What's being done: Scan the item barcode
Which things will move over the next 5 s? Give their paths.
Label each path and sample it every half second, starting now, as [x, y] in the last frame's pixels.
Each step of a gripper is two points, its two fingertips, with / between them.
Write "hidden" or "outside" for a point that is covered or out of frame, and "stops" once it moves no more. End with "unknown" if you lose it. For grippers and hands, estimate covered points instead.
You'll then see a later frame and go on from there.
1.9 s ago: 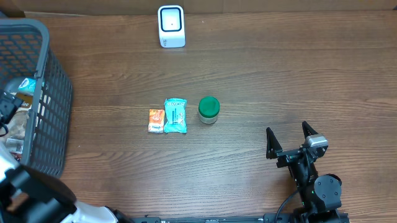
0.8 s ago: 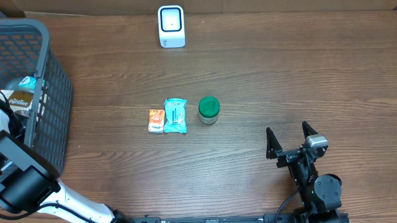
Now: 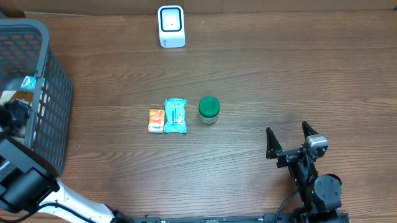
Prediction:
robot's left gripper: [10, 142]/[29, 117] outside/[27, 108] outside/[30, 110] [15, 118]/[32, 115] [15, 119]/[31, 114] outside outside/[6, 92] outside/[22, 108] [8, 126]/[36, 115] [22, 127]/[34, 122] [23, 125]/[31, 123]

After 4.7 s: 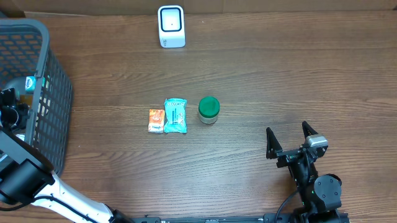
brown and beige snack pouch: [14, 121] [12, 108] [10, 93] [25, 77] [96, 89] [126, 109] [130, 116] [130, 118] [132, 119] [136, 120] [154, 120]
small orange packet: [156, 121] [156, 121] [156, 121] [156, 121] [156, 121] [156, 121] [156, 121] [156, 121] [156, 121] [156, 121] [172, 120]
teal wipes packet: [176, 116] [176, 116] [176, 116] [176, 116] [176, 116] [176, 116] [176, 116] [176, 116] [176, 116] [176, 116] [189, 115]
robot's left gripper: [23, 126]/[32, 123] [20, 124]/[28, 121] outside/[4, 84] [2, 66]/[12, 62] [101, 89]/[109, 87] [133, 106]/[140, 104] [128, 112]/[134, 110] [126, 110]/[132, 108] [128, 115]/[133, 113] [133, 117]/[138, 115] [152, 115]/[157, 114]

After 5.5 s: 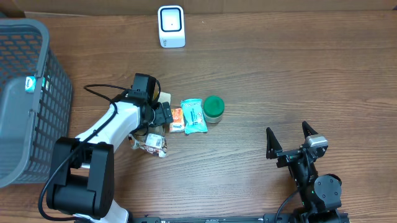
robot's left gripper: [141, 124]/[168, 117] [134, 87]/[165, 81] [114, 45]/[152, 41] outside/[33, 24] outside outside [16, 83]/[42, 73] [25, 74]/[49, 67] [29, 74]/[47, 66] [38, 97]/[54, 84] [27, 85]/[40, 72]

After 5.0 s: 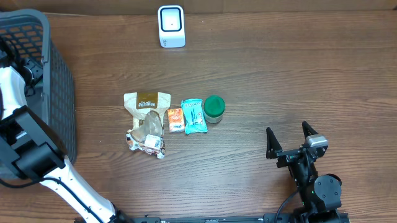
small teal tissue pack: hidden hidden hidden [14, 61] [64, 69] [159, 85] [219, 103] [241, 109] [238, 121] [231, 131] [231, 131]
robot's left gripper: [27, 85]/[40, 72] [33, 86]/[44, 75] [41, 83]/[42, 83] [20, 71]/[20, 71] [39, 62]/[40, 61] [159, 83]/[159, 83] [211, 103]/[212, 103] [239, 113]/[239, 113] [238, 113]/[240, 114] [228, 111]/[241, 115] [179, 99]/[197, 102]

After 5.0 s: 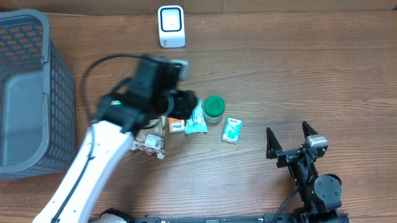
grey plastic basket: [32, 94] [32, 94] [30, 95] [26, 98] stops
robot's left gripper: [179, 99]/[197, 102] [100, 99]/[124, 98] [67, 110]/[99, 105] [53, 113]/[85, 104] [52, 92]/[85, 86] [61, 93]/[90, 88] [79, 83]/[111, 84] [83, 108]/[115, 107] [64, 101]/[100, 99] stops
robot's right gripper: [269, 130]/[300, 123] [269, 130]/[300, 123] [269, 130]/[300, 123] [269, 130]/[300, 123] [269, 130]/[300, 123] [269, 130]/[300, 123] [269, 130]/[300, 123] [269, 130]/[300, 123] [269, 130]/[300, 123] [262, 134]/[291, 123] [263, 132]/[293, 120]

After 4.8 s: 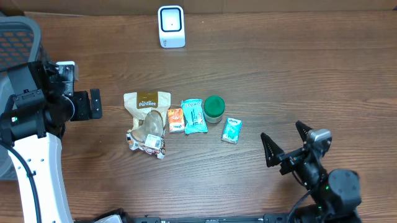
small teal tissue pack: [231, 131] [231, 131] [231, 131] [232, 131] [233, 131] [234, 131] [234, 131] [234, 131] [234, 130] [236, 125] [240, 116]
robot's right gripper: [263, 135]/[293, 123] [249, 126]/[275, 116] [231, 122]/[237, 122] [221, 132]/[221, 133] [224, 134]/[224, 134] [245, 122]/[246, 122] [219, 129]/[219, 129] [229, 139]/[229, 139] [219, 136]/[219, 136] [229, 140]/[229, 140] [249, 123]/[249, 123]

